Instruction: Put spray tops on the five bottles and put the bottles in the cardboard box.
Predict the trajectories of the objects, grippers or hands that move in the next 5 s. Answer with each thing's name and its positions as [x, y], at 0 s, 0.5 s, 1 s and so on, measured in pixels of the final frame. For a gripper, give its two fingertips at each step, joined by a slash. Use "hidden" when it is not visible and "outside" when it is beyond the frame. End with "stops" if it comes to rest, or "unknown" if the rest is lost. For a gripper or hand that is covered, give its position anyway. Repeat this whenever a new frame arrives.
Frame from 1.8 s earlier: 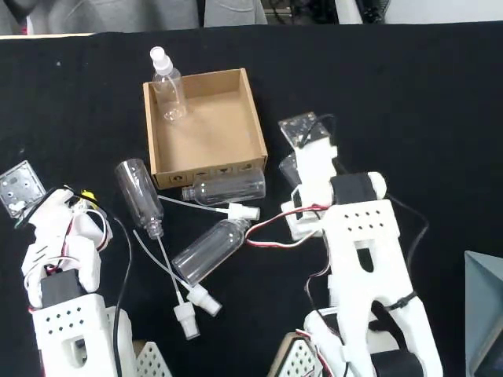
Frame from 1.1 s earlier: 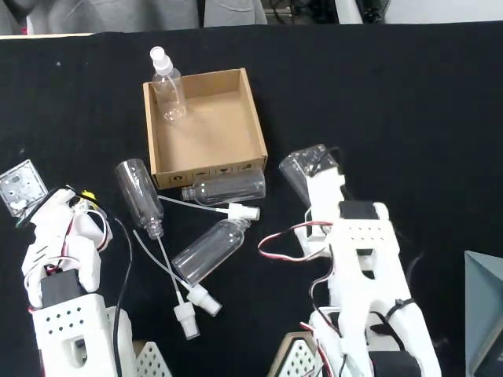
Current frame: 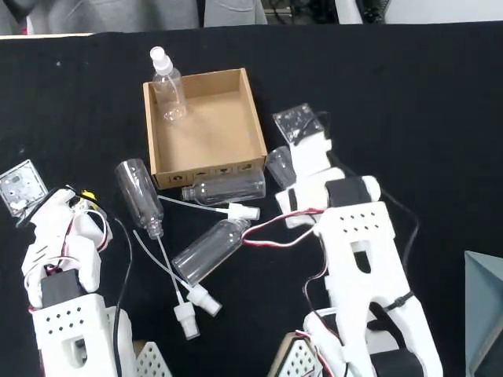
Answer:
clear plastic bottle: [292, 181] [291, 183] [289, 186] [286, 189] [287, 192] [296, 194] [305, 196] [307, 205] [305, 211] stops
white spray top with tube: hidden hidden hidden hidden [321, 278] [318, 281] [314, 284] [306, 294] [287, 299] [254, 295] [245, 293]
right gripper: [317, 179]/[284, 190] [310, 173]/[276, 184] [304, 170]/[270, 182] [299, 172]/[268, 184] [300, 175]/[272, 183] [310, 177]/[282, 181] [320, 179]/[292, 179] [324, 193]/[298, 186] [322, 211]/[300, 193] [316, 221]/[301, 197] [317, 221]/[304, 196]

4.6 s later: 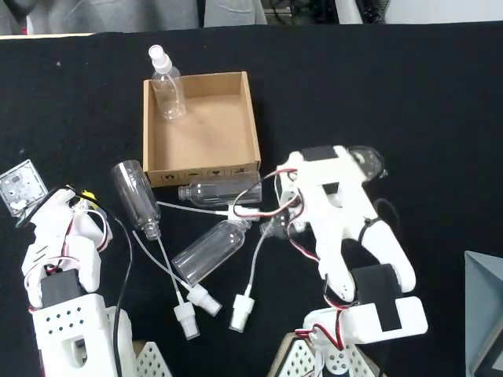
right gripper: [315, 222]/[301, 197] [318, 221]/[304, 195] [319, 221]/[306, 193] [318, 229]/[306, 188] [319, 230]/[306, 184] [325, 211]/[307, 169] [331, 199]/[305, 168] [339, 189]/[301, 181] [343, 178]/[298, 196] [330, 180]/[303, 218] [317, 190]/[299, 231]

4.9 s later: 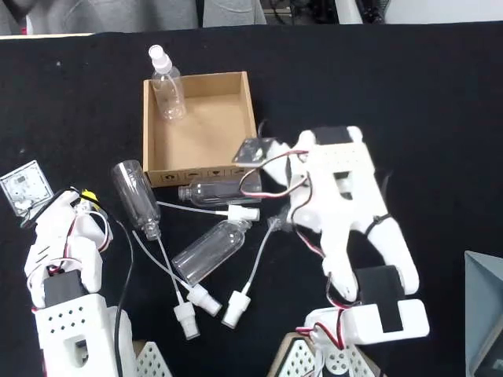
clear plastic bottle: [310, 214] [311, 215] [312, 217] [313, 222] [317, 229] [317, 229] [319, 229] [322, 228] [321, 232] [317, 235] [340, 233]
white spray top with tube: [244, 292] [244, 291] [244, 291] [242, 287] [240, 280] stops
right gripper: [318, 188]/[299, 230] [310, 194]/[296, 234] [303, 198]/[294, 236] [303, 203]/[292, 236] [310, 209]/[293, 238] [309, 210]/[295, 239] [309, 212]/[300, 240] [312, 211]/[305, 239] [316, 212]/[304, 237] [318, 214]/[299, 235] [334, 207]/[316, 230]

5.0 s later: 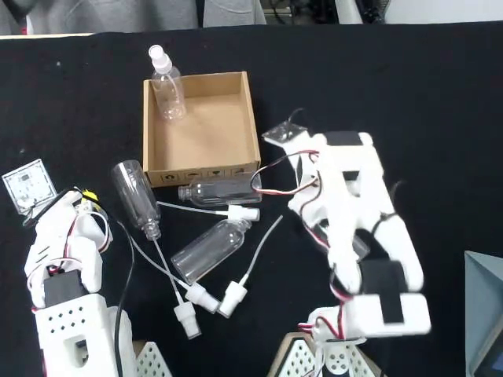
clear plastic bottle: [340, 233] [328, 225] [321, 221] [320, 221] [319, 221] [319, 221] [319, 220] [346, 209] [351, 207] stops
left gripper: [87, 192]/[83, 191] [87, 192]/[83, 191] [90, 194]/[85, 192] [96, 197]/[91, 195] [102, 200]/[97, 198] [128, 225]/[122, 221] [166, 262]/[160, 258] [189, 289]/[182, 277] [197, 300]/[188, 283] [201, 307]/[189, 285] [206, 315]/[191, 287]
right gripper: [334, 207]/[316, 230] [332, 202]/[309, 217] [331, 200]/[304, 210] [330, 204]/[303, 213] [330, 208]/[303, 216] [330, 209]/[303, 217] [331, 208]/[303, 216] [359, 201]/[331, 202] [365, 200]/[336, 199] stops

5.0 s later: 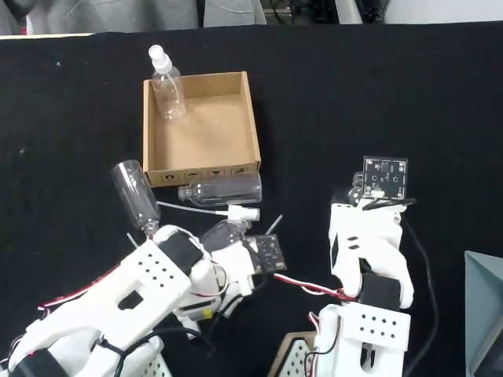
white spray top with tube: [186, 286] [185, 288] [185, 290] [184, 292] [183, 293] [182, 294] [180, 295] [180, 295] [180, 295] hidden hidden
left gripper: [206, 315]/[191, 287] [204, 313]/[189, 285] [201, 311]/[188, 282] [199, 309]/[186, 280] [198, 309]/[186, 281] [198, 308]/[187, 285] [196, 305]/[190, 291] [196, 305]/[191, 293] [197, 308]/[192, 296] [204, 308]/[199, 296] [207, 302]/[202, 290]

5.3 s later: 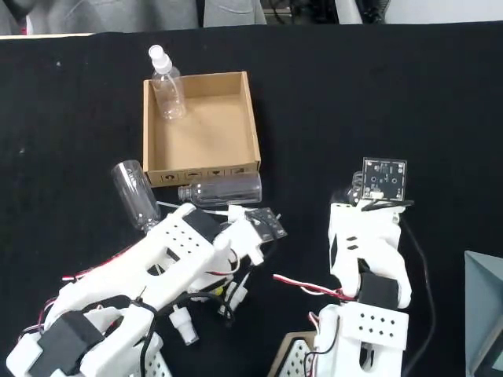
clear plastic bottle: [351, 207] [351, 207] [351, 207] [351, 207] [341, 210] [328, 214] [315, 219] [296, 228] [274, 239] [266, 243] [266, 244]
white spray top with tube: hidden hidden [204, 265] [203, 269] [184, 251] [170, 216] [157, 181] [142, 170] [127, 166] [137, 156] [154, 160]
left gripper: [208, 297]/[203, 285] [217, 282]/[211, 270] [232, 258]/[224, 247] [229, 251]/[219, 246] [191, 222]/[179, 221] [176, 192]/[166, 194] [162, 161]/[152, 166] [143, 151]/[137, 159] [124, 145]/[121, 156] [134, 138]/[131, 149] [155, 141]/[149, 152]
right gripper: [365, 200]/[336, 199] [365, 200]/[336, 199] [365, 200]/[336, 199] [365, 200]/[336, 199] [354, 201]/[325, 202] [340, 205]/[312, 209] [327, 208]/[299, 215] [305, 216]/[279, 227] [281, 225]/[256, 240] [271, 229]/[249, 246] [270, 230]/[248, 247]

